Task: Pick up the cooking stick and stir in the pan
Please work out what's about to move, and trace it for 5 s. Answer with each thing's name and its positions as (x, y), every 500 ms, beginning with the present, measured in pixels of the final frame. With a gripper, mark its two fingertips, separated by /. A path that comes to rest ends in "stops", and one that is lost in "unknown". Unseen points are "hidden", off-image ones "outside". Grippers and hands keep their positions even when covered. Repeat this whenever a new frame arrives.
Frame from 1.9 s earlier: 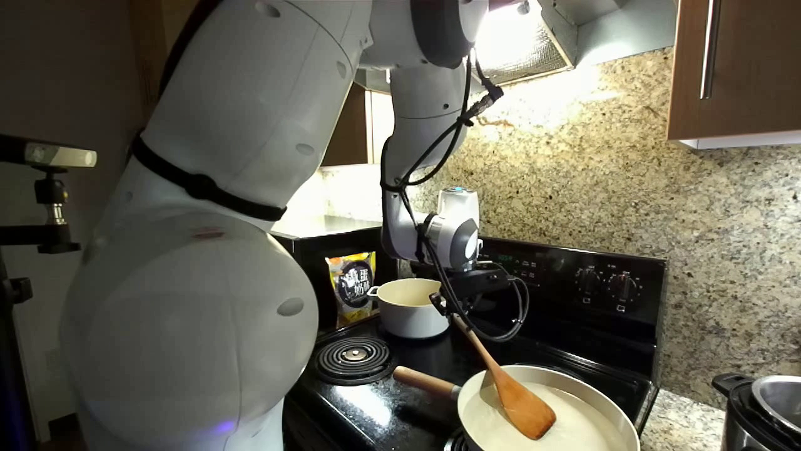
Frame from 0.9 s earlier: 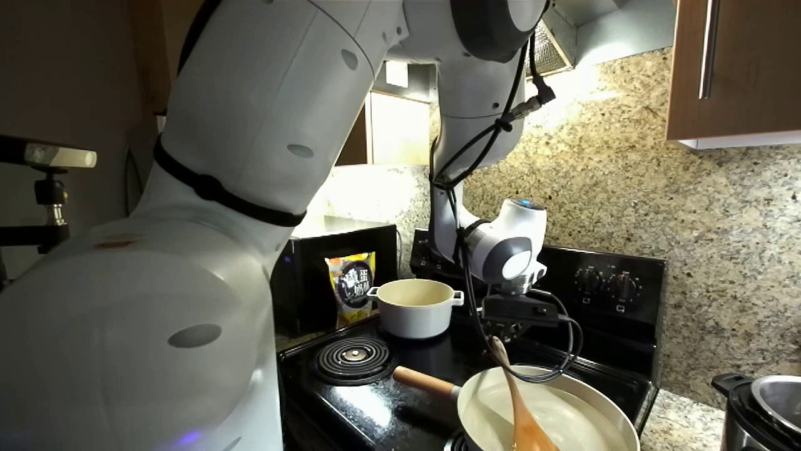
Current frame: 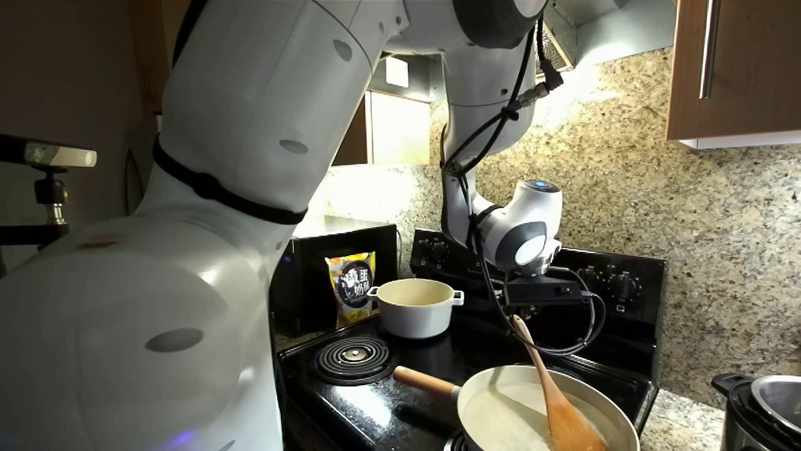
wooden spatula: (559, 403) (543, 381) (528, 391) (514, 402) (510, 410) (536, 409) (545, 401) (536, 384) (524, 390) (513, 402) (502, 413)
gripper: (520, 325)/(510, 325) (498, 306)/(490, 307) (472, 307)/(464, 308) (464, 319)/(455, 318) (485, 331)/(475, 331) (504, 327)/(494, 327) (503, 318)/(494, 319) (488, 304)/(479, 306) (470, 307)/(462, 310) (459, 319)/(450, 322) (466, 337)/(457, 338)

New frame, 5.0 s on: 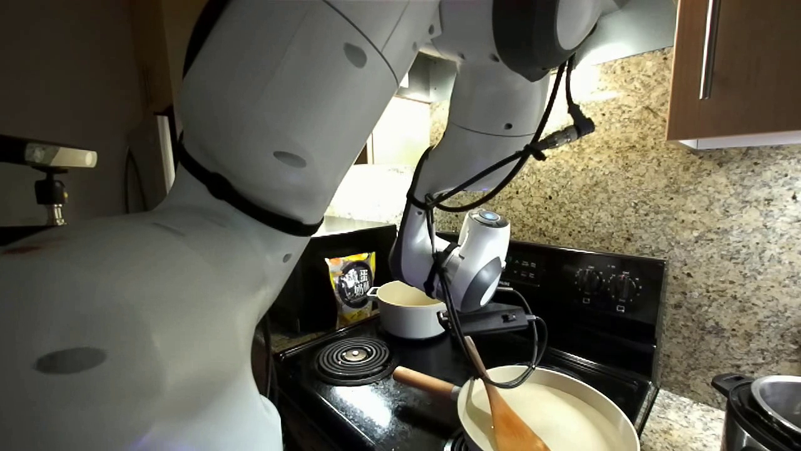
wooden spatula: (502, 413) (514, 399) (527, 385) (517, 378) (498, 385) (504, 406) (517, 414) (512, 401) (507, 388) (499, 394) (492, 420)
gripper: (466, 337)/(457, 338) (499, 329)/(490, 330) (495, 305)/(487, 306) (468, 295)/(461, 296) (451, 308)/(444, 309) (459, 326)/(451, 327) (488, 330)/(480, 331) (485, 304)/(478, 307) (462, 300)/(455, 302) (455, 313)/(447, 315) (466, 326)/(457, 326)

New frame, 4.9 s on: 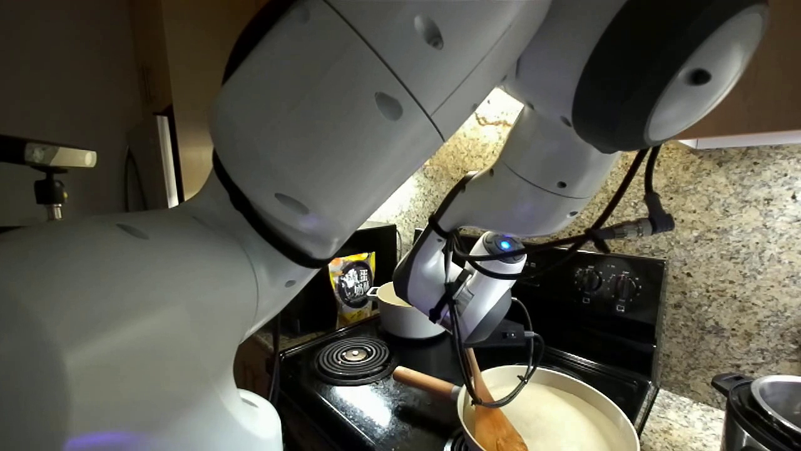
wooden spatula: (489, 420) (511, 421) (532, 402) (518, 394) (504, 386) (503, 397) (515, 407) (529, 408) (538, 395) (534, 379) (516, 373)
gripper: (462, 325)/(454, 326) (490, 324)/(481, 324) (506, 309)/(497, 309) (491, 294)/(484, 295) (466, 301)/(459, 302) (470, 317)/(462, 318) (486, 326)/(478, 326) (505, 314)/(496, 314) (505, 301)/(496, 303) (495, 289)/(487, 291) (468, 291)/(461, 293)

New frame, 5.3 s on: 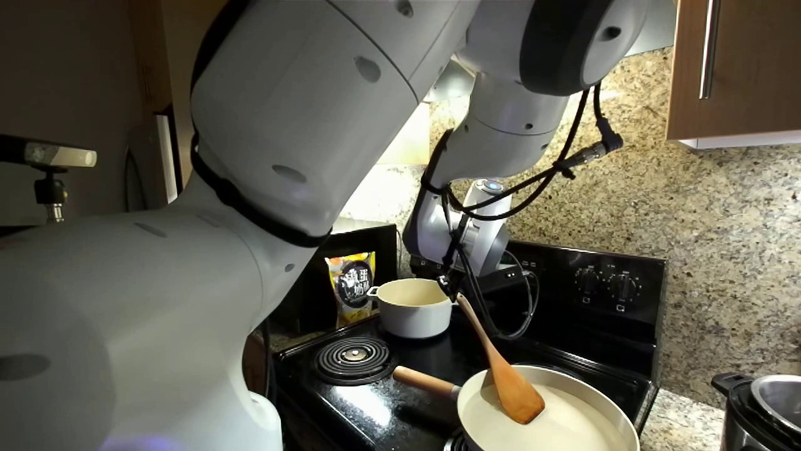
wooden spatula: (504, 375) (501, 400) (520, 409) (541, 394) (522, 375) (506, 391) (505, 412) (526, 419) (538, 407) (537, 385) (528, 378)
gripper: (460, 297)/(453, 299) (461, 315)/(453, 317) (490, 326)/(481, 327) (503, 305)/(495, 306) (477, 294)/(470, 295) (459, 319)/(452, 320) (468, 337)/(461, 337) (501, 326)/(493, 326) (505, 305)/(497, 307) (496, 288)/(488, 291) (481, 295)/(474, 297)

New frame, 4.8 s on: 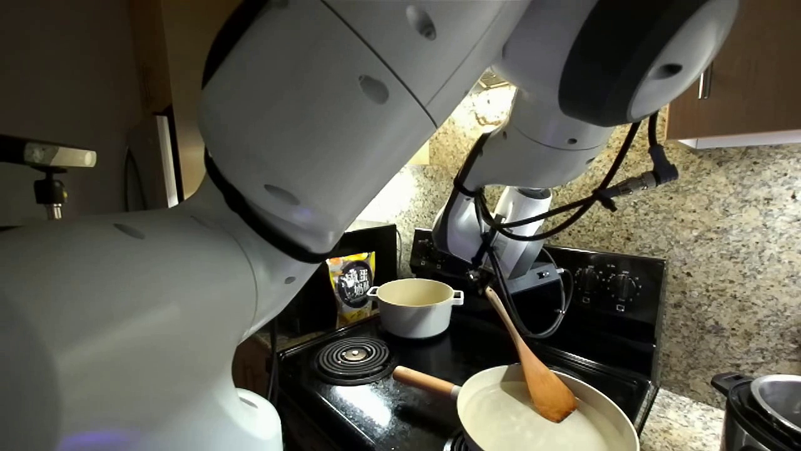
wooden spatula: (536, 372) (518, 388) (504, 402) (517, 407) (528, 409) (528, 395) (528, 385) (525, 399) (522, 413) (521, 422) (521, 422)
gripper: (489, 290)/(482, 292) (469, 305)/(462, 307) (466, 321)/(459, 322) (477, 331)/(469, 331) (499, 333)/(491, 333) (497, 319)/(490, 320) (478, 308)/(472, 309) (473, 327)/(466, 328) (485, 341)/(477, 341) (490, 343)/(481, 342) (503, 345)/(477, 344)

